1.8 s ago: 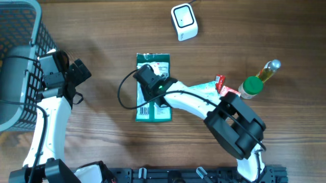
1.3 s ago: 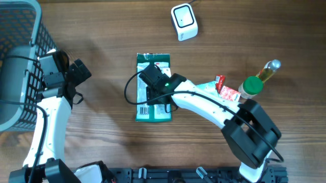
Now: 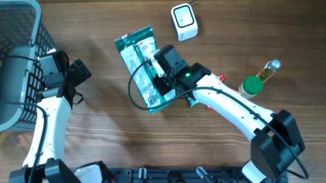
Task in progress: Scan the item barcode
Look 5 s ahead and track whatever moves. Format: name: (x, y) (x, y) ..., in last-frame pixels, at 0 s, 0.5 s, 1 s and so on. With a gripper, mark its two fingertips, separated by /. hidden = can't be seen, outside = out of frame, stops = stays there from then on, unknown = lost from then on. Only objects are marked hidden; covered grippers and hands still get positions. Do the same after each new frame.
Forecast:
green and white 3M packet: (145, 70) (140, 91) (139, 92) (137, 92) (135, 83) (134, 74) (123, 66) hidden (200, 1) (160, 3) (151, 19)
robot's right gripper: (158, 81)/(158, 81) (150, 97)/(160, 88) (156, 111)/(168, 103) (161, 116)/(171, 112) (146, 91)/(157, 85) (146, 83)/(147, 83) (145, 73)/(145, 73) outside outside (168, 10)/(168, 9) (174, 19)/(174, 18)

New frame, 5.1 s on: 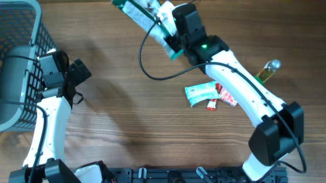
green and white 3M packet: (149, 22) (159, 78) stops
robot's left gripper: (60, 81)/(82, 67) (60, 81)/(82, 67) (60, 81)/(82, 67) (60, 81)/(82, 67) (60, 81)/(82, 67) (60, 81)/(82, 67) (60, 81)/(82, 67) (60, 81)/(82, 67) (55, 81)/(78, 66) (44, 100)/(72, 84) (48, 96)/(78, 85)
robot's right gripper: (173, 27)/(173, 27) (162, 78)/(183, 74) (164, 68)/(187, 63) (165, 67)/(188, 63) (207, 78)/(234, 60) (252, 94)/(298, 77) (217, 100)/(247, 88) (212, 105)/(239, 92) stops

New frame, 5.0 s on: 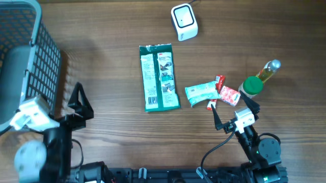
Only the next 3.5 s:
robot's left gripper: (48, 96)/(78, 85) (59, 90)/(95, 97) (88, 90)/(113, 93) (94, 97)/(116, 97) stops

